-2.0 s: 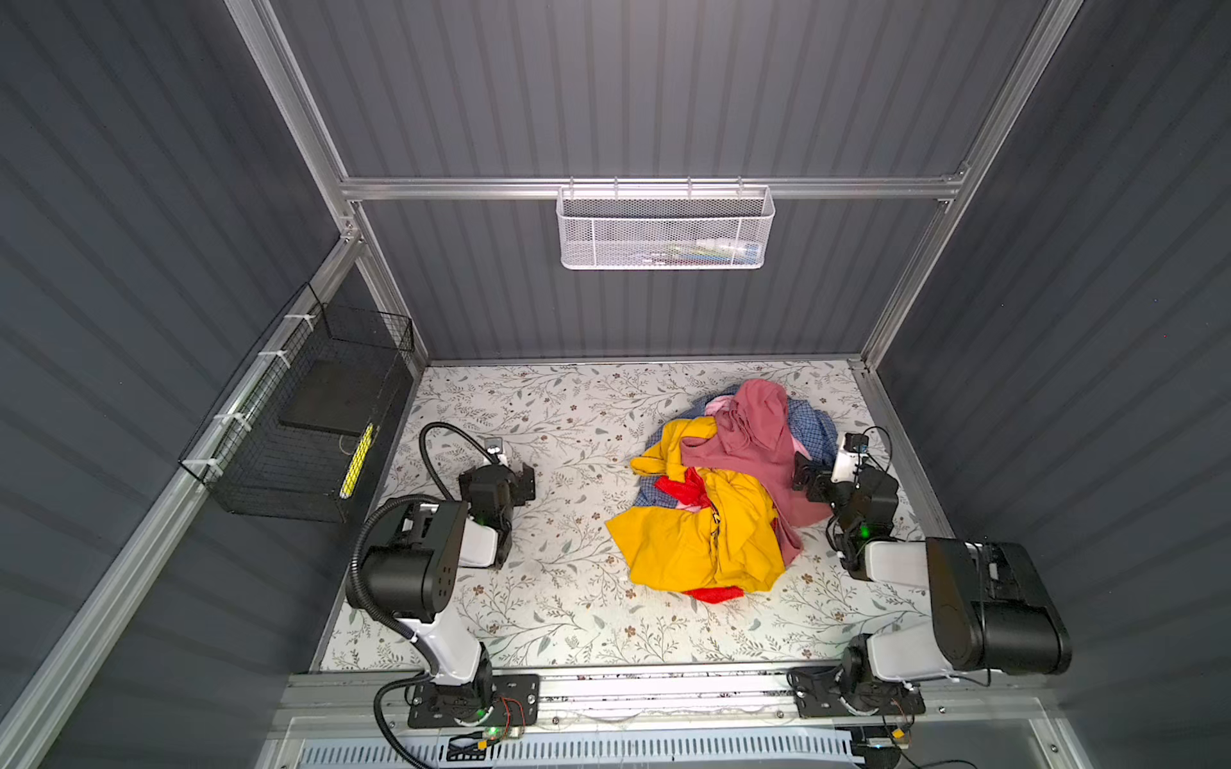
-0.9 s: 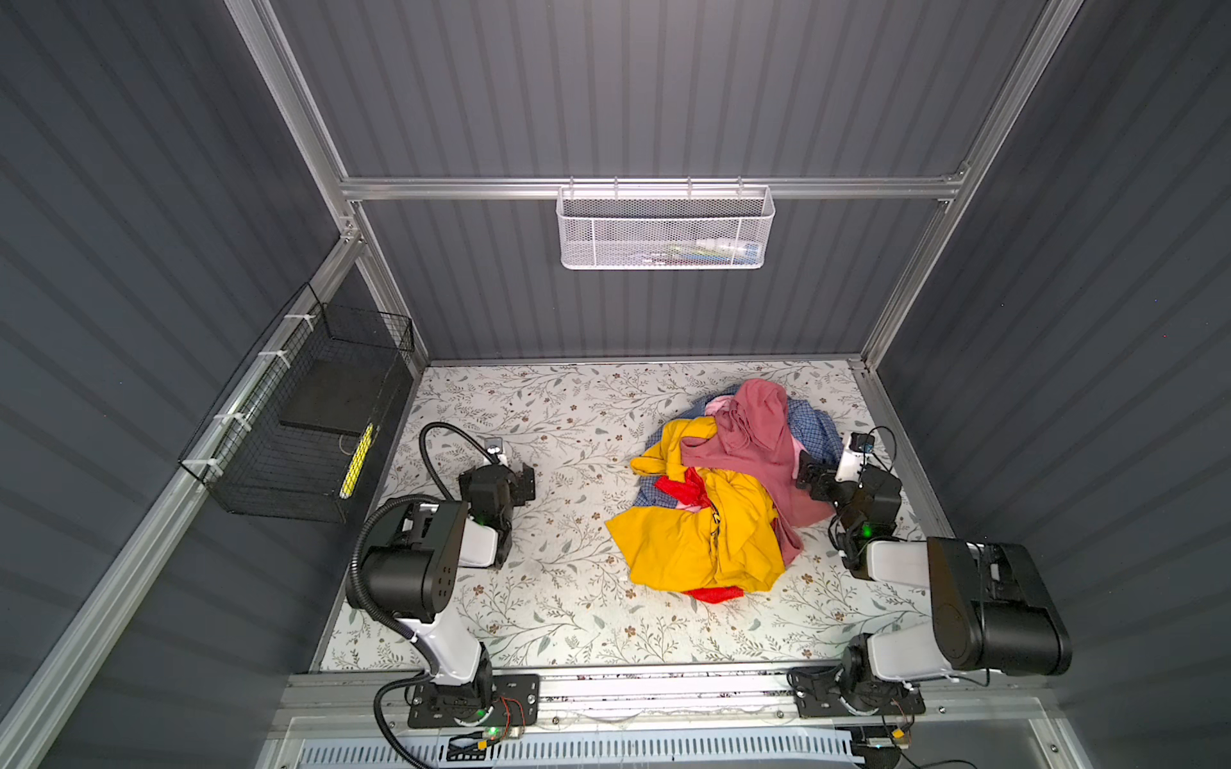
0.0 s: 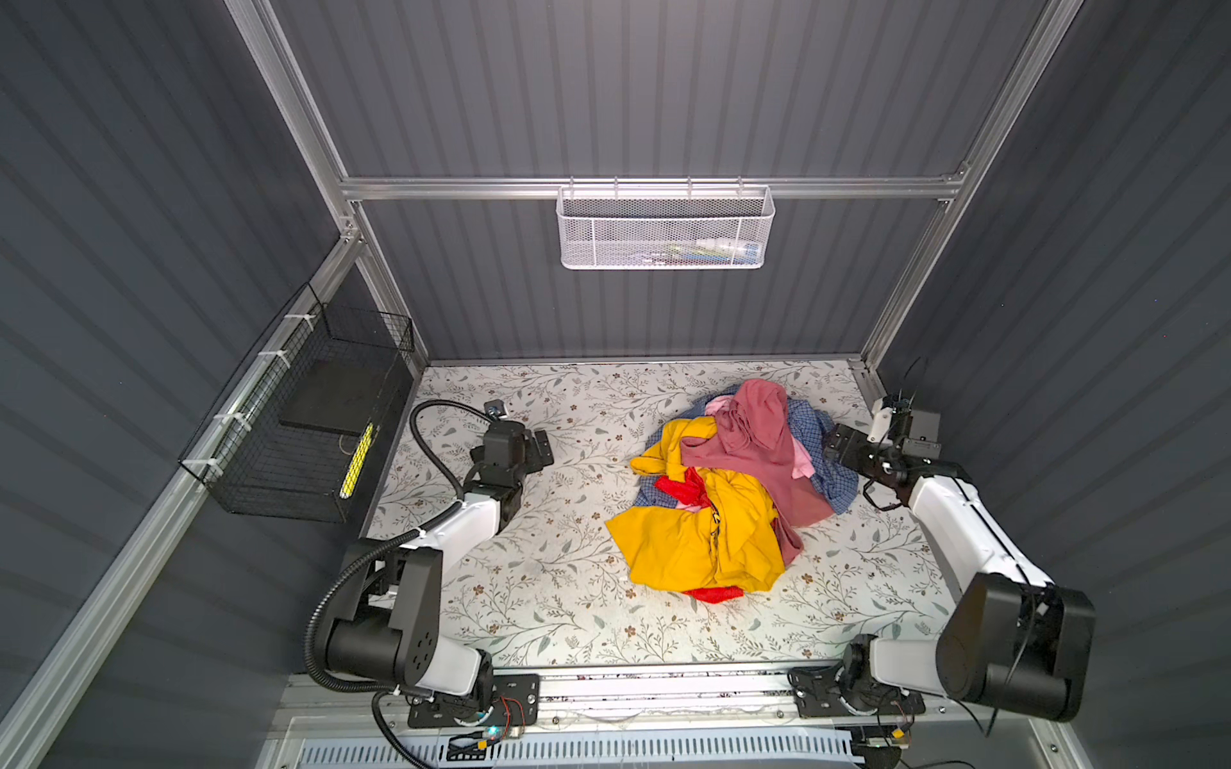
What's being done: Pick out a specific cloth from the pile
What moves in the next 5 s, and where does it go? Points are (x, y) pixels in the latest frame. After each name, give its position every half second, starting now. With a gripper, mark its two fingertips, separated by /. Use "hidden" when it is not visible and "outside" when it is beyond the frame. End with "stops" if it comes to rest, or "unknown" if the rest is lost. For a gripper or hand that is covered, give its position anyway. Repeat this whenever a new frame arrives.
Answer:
blue checked shirt: (767, 442) (767, 442) (767, 442) (770, 441) (778, 436) (789, 425) (787, 418) (770, 434) (760, 445) stops
robot's left gripper: (495, 447)/(539, 436) (491, 460)/(536, 449) (490, 459)/(535, 447) (489, 460)/(535, 449) (488, 459)/(534, 448) (490, 459)/(536, 448) (494, 459)/(539, 448) (498, 460)/(543, 450) (501, 460)/(546, 451) (592, 434)/(635, 445) (655, 434)/(693, 459)
robot's right gripper: (823, 440)/(866, 459) (825, 454)/(863, 471) (821, 462)/(850, 473) (837, 444)/(839, 444) (837, 405)/(839, 405) (844, 364)/(846, 364) (845, 333)/(847, 332) (816, 333)/(819, 332) (737, 425)/(739, 424) (688, 443)/(689, 442) (690, 428)/(692, 427)

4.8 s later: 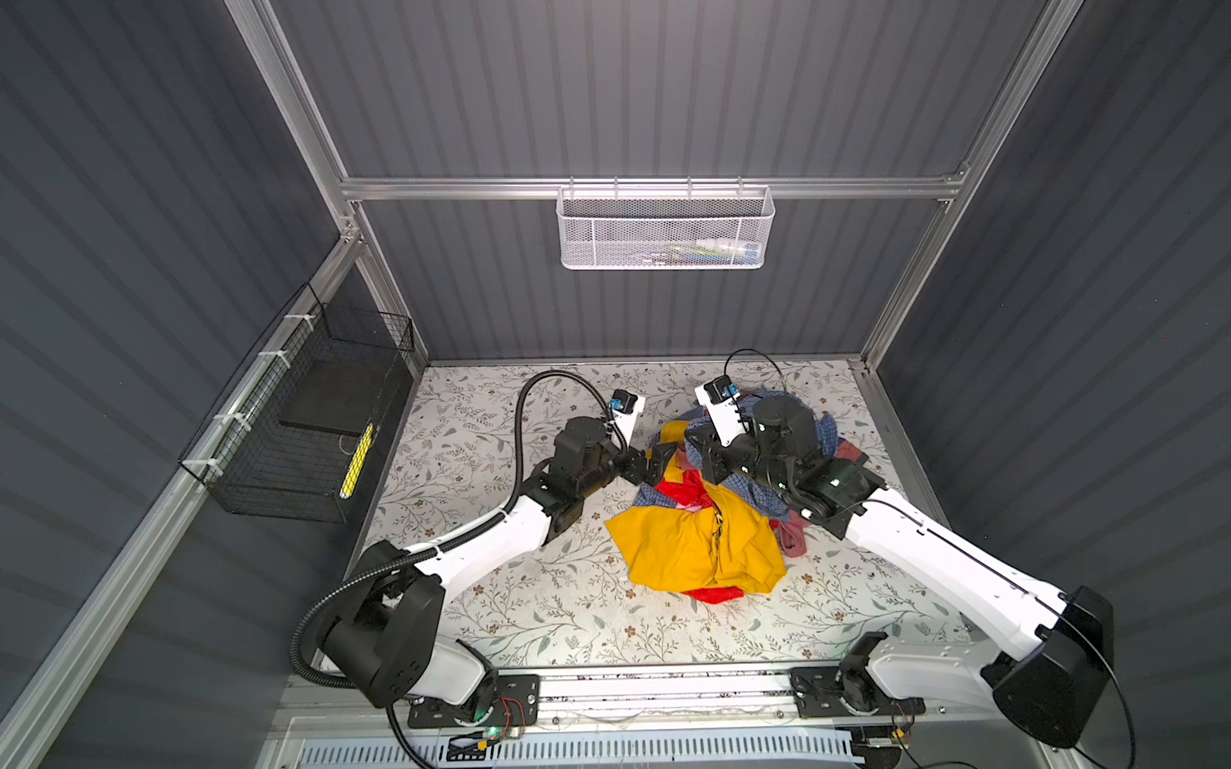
blue checked shirt: (754, 450) (755, 450) (755, 448) (752, 438) (752, 421) (760, 406) (754, 407) (756, 407) (765, 398) (778, 387) (791, 361)
light pink cloth: hidden hidden hidden hidden hidden hidden hidden (746, 442) (737, 441) (725, 450) (722, 467)
robot's left gripper: (638, 425)/(677, 446) (675, 439)/(710, 469) (699, 432)/(721, 449) (721, 422)/(721, 422) (739, 372)/(740, 372) (760, 359)/(760, 359) (768, 368)/(768, 368) (767, 379)/(767, 379) (722, 365)/(744, 379) (683, 390)/(722, 412) (678, 423)/(714, 444)
robot's right gripper: (685, 434)/(687, 433) (692, 426)/(694, 425) (691, 426)/(693, 425) (716, 423)/(744, 414) (758, 454)/(801, 450) (773, 444)/(825, 439) (763, 428)/(814, 406) (751, 398)/(785, 376) (780, 354)/(783, 353) (812, 327)/(815, 325) (841, 264)/(844, 262)

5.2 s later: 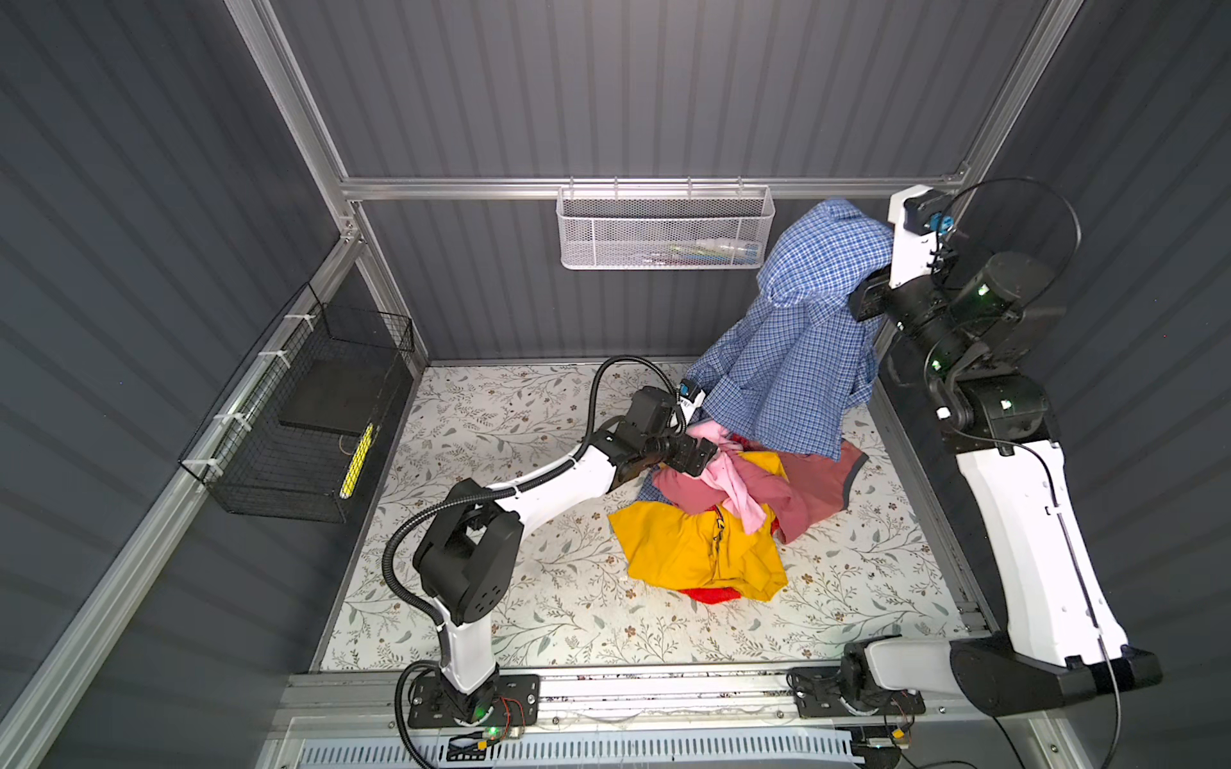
blue checked shirt: (796, 342) (816, 296) (800, 283) (794, 288) (783, 307) (757, 325) (718, 332) (688, 321) (568, 296) (498, 290) (435, 302)
light pink cloth: (723, 473) (723, 471) (713, 471) (706, 475) (706, 473) (706, 475) (705, 475) (698, 475) stops
robot's left gripper: (678, 428)/(714, 449) (677, 425)/(715, 446) (662, 384)/(704, 413) (690, 333)/(728, 372) (734, 337)/(749, 358) (727, 290)/(727, 290) (701, 234)/(701, 234) (649, 194)/(649, 194) (525, 158)/(525, 158) (385, 134)/(385, 134) (373, 165)/(373, 165)
robot's right gripper: (857, 231)/(860, 230) (884, 166)/(888, 164) (854, 156)/(857, 155) (829, 173)/(832, 171) (822, 207)/(825, 206) (787, 265)/(795, 262) (744, 342)/(781, 330) (740, 388)/(781, 378) (751, 393)/(797, 384) (750, 402)/(796, 394) (750, 408)/(795, 402)

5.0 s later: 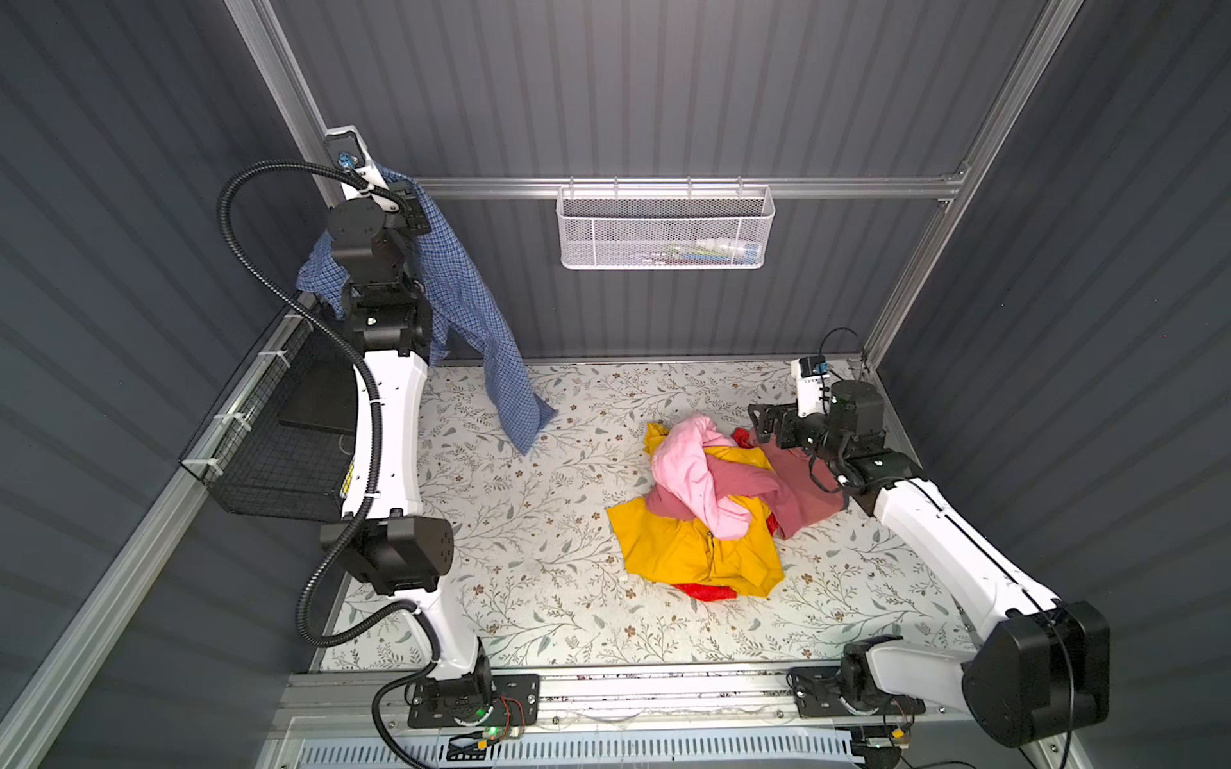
blue checked shirt: (435, 302) (469, 360) (521, 375) (554, 406) (537, 431) (533, 444) (531, 446) (531, 446) (531, 446) (530, 446) (514, 438)
robot's left gripper: (372, 165)/(372, 165) (425, 222)/(425, 222) (512, 253)/(512, 253) (534, 307)/(534, 307) (488, 360)/(488, 360) (484, 412)/(484, 412) (472, 459)/(492, 448) (455, 459)/(495, 443) (533, 420)/(578, 434) (575, 452)/(607, 480) (570, 460)/(575, 463)
robot's right gripper: (750, 408)/(795, 402) (749, 415)/(794, 410) (749, 420)/(793, 417) (749, 428)/(793, 424) (749, 432)/(793, 429) (749, 432)/(793, 429) stops

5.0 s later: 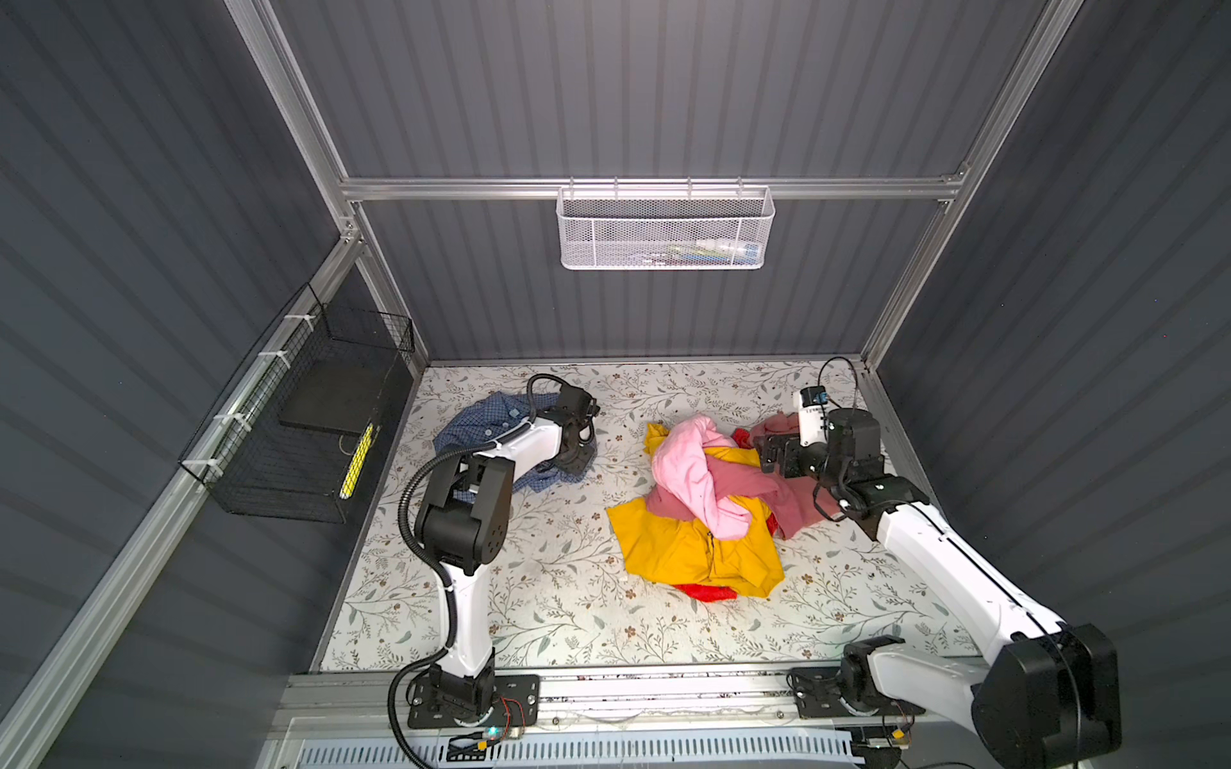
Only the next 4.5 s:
blue checked shirt: (514, 438) (522, 433) (535, 421) (524, 429) (513, 436) stops
robot's left gripper: (570, 460)/(575, 463) (568, 401)/(569, 402) (511, 371)/(512, 371) (476, 413)/(477, 413) (471, 441)/(471, 441) (459, 441)/(485, 442) (444, 434)/(491, 427) (449, 459)/(498, 447) (462, 483)/(508, 475) (472, 474)/(516, 468)
robot's right gripper: (755, 440)/(801, 435) (757, 438)/(803, 434) (758, 442)/(805, 438) (760, 440)/(806, 435) (760, 441)/(807, 436) (762, 443)/(809, 438) (783, 438)/(833, 434) (789, 451)/(839, 447) (787, 473)/(834, 472) (792, 459)/(839, 459)

